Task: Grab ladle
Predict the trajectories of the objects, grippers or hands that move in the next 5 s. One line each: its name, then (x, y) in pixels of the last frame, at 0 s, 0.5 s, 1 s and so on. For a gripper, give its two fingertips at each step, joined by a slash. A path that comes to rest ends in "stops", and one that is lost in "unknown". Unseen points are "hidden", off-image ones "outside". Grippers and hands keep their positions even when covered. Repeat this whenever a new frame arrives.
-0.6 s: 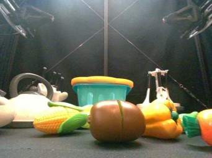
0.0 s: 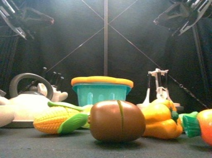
left gripper: (54, 21)/(53, 22) (53, 22)/(53, 24) (53, 24)/(52, 26) (53, 25)/(52, 27) (52, 26)/(52, 28) (52, 28)/(51, 30) (52, 29)/(51, 31) (52, 31)/(51, 33) (51, 34)/(50, 36) (51, 35)/(50, 37) (51, 36)/(50, 38)
right gripper: (154, 21)/(155, 23) (155, 27)/(156, 29) (156, 33)/(157, 35) (158, 39)/(159, 41) (161, 45)/(162, 46) (162, 48)/(164, 49) (168, 48)/(169, 50) (174, 50)/(176, 52) (178, 54)/(180, 56) (174, 64)/(176, 66) (171, 70)/(174, 72)

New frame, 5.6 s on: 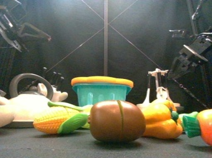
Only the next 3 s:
right gripper: (168, 76)/(171, 79) (164, 78)/(167, 81) (164, 76)/(167, 79) (164, 75)/(167, 79) (164, 75)/(166, 78) stops

